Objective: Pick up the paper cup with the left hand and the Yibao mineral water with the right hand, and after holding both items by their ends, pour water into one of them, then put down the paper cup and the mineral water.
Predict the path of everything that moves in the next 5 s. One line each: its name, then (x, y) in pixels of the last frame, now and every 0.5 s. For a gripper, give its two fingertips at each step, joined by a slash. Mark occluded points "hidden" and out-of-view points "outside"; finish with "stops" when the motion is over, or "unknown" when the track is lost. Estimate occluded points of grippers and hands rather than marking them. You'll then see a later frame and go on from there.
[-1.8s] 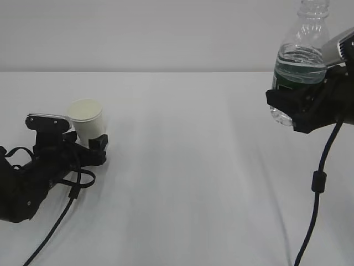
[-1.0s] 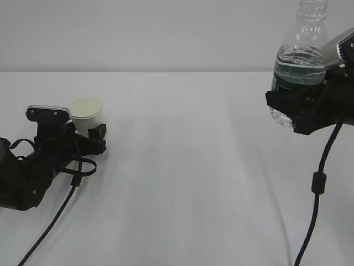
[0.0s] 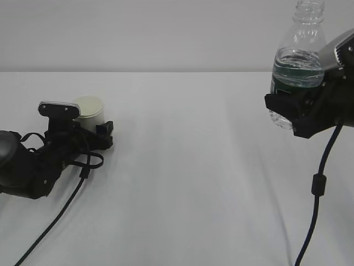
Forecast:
white paper cup: (90, 116) (89, 115) (89, 115) (93, 111) (100, 107) (107, 104) (119, 108) (124, 108) (126, 111) (138, 125) (154, 139)
clear water bottle with green label: (298, 70) (298, 70) (298, 70) (298, 70) (298, 70) (298, 70) (297, 70) (293, 70) (290, 71) (285, 75) (282, 80)
robot's left gripper: (86, 122)/(109, 124) (86, 123)/(107, 124) (87, 123)/(107, 124) (92, 118)/(110, 121) (89, 113)/(108, 117) (106, 107)/(124, 113) (130, 117)/(143, 127) (138, 116)/(149, 130) (144, 120)/(153, 135) (151, 132)/(158, 149) (171, 147)/(177, 167)
robot's right gripper: (268, 101)/(285, 87) (268, 101)/(285, 87) (268, 101)/(285, 87) (268, 101)/(285, 87) (268, 101)/(285, 87) (268, 101)/(285, 88) (267, 100)/(283, 87) (264, 102)/(280, 88) (259, 103)/(274, 89) (254, 111)/(267, 95) (252, 117)/(264, 100)

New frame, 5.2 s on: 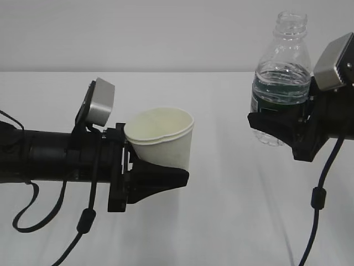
white paper cup: (161, 145) (171, 150) (180, 154) (190, 158) (190, 159) (191, 162) (191, 165) (193, 167) (197, 172) stops
clear water bottle with green label: (281, 83) (274, 84) (266, 85) (259, 87) (260, 87) (259, 86) (256, 87) (252, 87) (249, 87) (250, 91) (251, 95)
robot's left gripper: (179, 153)/(184, 175) (196, 156)/(202, 180) (201, 162)/(207, 187) (206, 167)/(212, 194) (206, 167)/(212, 194) (206, 168)/(212, 194) (205, 174)/(210, 201) (209, 178)/(214, 206) (212, 181)/(217, 210) stops
robot's right gripper: (252, 119)/(263, 101) (251, 124)/(262, 104) (251, 119)/(260, 97) (239, 125)/(245, 101) (242, 122)/(248, 97) (246, 125)/(251, 100) (245, 123)/(248, 96) (241, 115)/(244, 87) (238, 115)/(239, 86) stops

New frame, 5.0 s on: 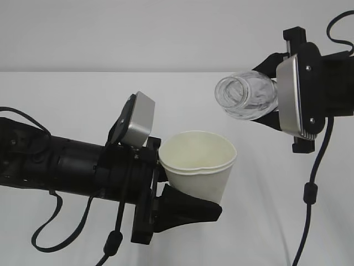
white paper cup: (197, 172) (202, 173) (206, 174) (205, 175) (210, 168) (212, 169) (212, 170) (212, 171) (212, 173) (212, 178) (212, 181)
clear water bottle with green label: (251, 95) (251, 90) (251, 88) (252, 91) (253, 94) (253, 97) (253, 98) (251, 98) (244, 99) stops
robot's left gripper: (212, 181)/(217, 210) (223, 190)/(227, 222) (225, 183)/(229, 216) (222, 184)/(227, 216) (224, 179)/(229, 209) (225, 179)/(229, 210) (225, 180)/(229, 210) (225, 181)/(229, 212) (225, 184)/(228, 215) (227, 190)/(229, 222) (228, 193)/(229, 225)
robot's right gripper: (240, 113)/(238, 84) (240, 104)/(238, 74) (242, 103)/(239, 74) (243, 103)/(238, 74) (243, 103)/(238, 74) (244, 103)/(237, 74) (244, 102)/(237, 74) (243, 95)/(236, 67) (235, 97)/(227, 69) stops

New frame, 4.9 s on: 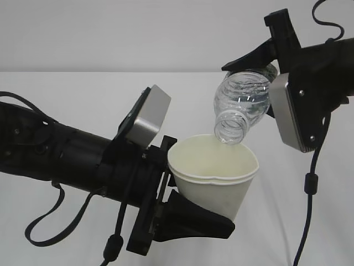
clear water bottle with green label: (245, 99) (245, 97) (244, 96) (243, 96) (242, 90) (242, 87) (241, 84) stops
robot's right gripper: (236, 97)/(227, 69) (236, 96)/(227, 68) (236, 92)/(227, 65) (235, 92)/(226, 64) (234, 85)/(225, 58) (233, 86)/(224, 58) (231, 79)/(223, 50) (231, 78)/(222, 49) stops

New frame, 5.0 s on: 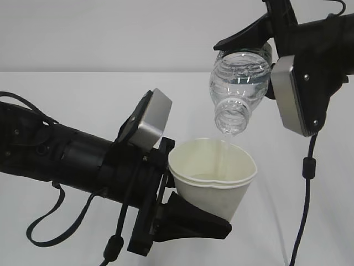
white paper cup: (211, 183) (211, 184) (211, 184) (211, 184) (213, 185) (217, 186) (222, 187) stops
robot's left gripper: (225, 194)/(226, 226) (225, 195)/(226, 227) (225, 195)/(226, 228) (225, 196)/(226, 228) (230, 201)/(230, 235) (236, 205)/(238, 239) (235, 199)/(239, 232) stops
robot's right gripper: (230, 76)/(220, 48) (229, 76)/(220, 48) (229, 73)/(219, 44) (227, 74)/(218, 45) (227, 72)/(218, 43) (225, 72)/(216, 42) stops

